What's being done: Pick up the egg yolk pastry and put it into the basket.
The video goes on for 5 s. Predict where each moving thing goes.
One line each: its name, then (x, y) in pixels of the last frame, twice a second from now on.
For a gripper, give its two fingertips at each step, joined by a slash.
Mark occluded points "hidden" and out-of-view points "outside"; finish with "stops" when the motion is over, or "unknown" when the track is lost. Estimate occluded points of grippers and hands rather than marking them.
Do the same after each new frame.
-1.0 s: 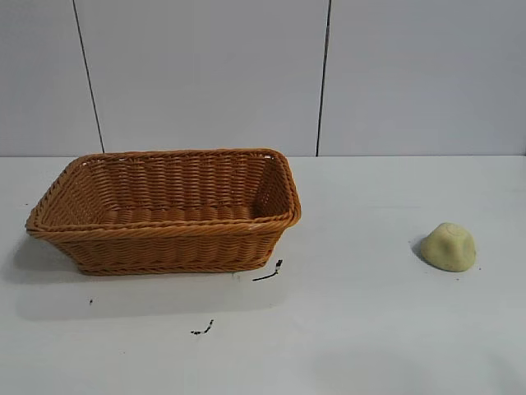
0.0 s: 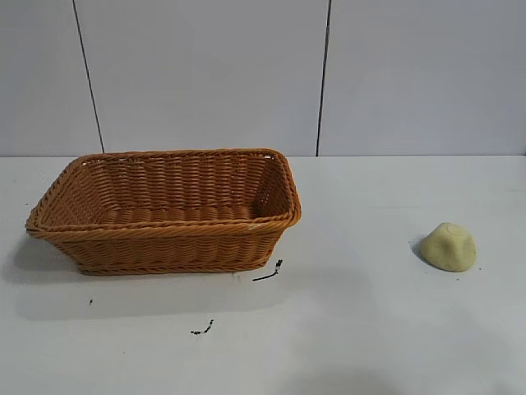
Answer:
pale yellow egg yolk pastry: (448, 247) (448, 247) (448, 247) (448, 247) (448, 247) (448, 247) (450, 246) (439, 174) (411, 93) (307, 117) (190, 161)
black robot gripper: outside outside (457, 177)/(524, 170) (425, 210)/(502, 203) (416, 242)/(492, 234) (415, 256)/(489, 247) (435, 255)/(475, 244) (429, 184)/(458, 172) (400, 103)/(430, 90) (297, 127)/(324, 113) (182, 172)/(205, 157)

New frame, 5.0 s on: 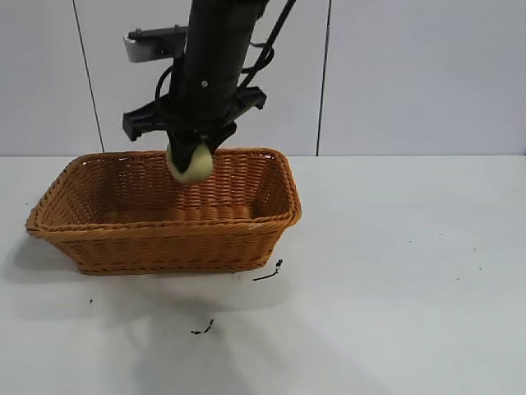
pale yellow egg yolk pastry: (190, 161) (187, 200) (187, 208) stops
black robot gripper: (182, 172)/(205, 157) (156, 188)/(215, 166) (165, 147)/(236, 130) (302, 122)/(367, 111) (370, 89)/(440, 82) (412, 54)/(491, 48) (493, 26)/(524, 21) outside outside outside outside

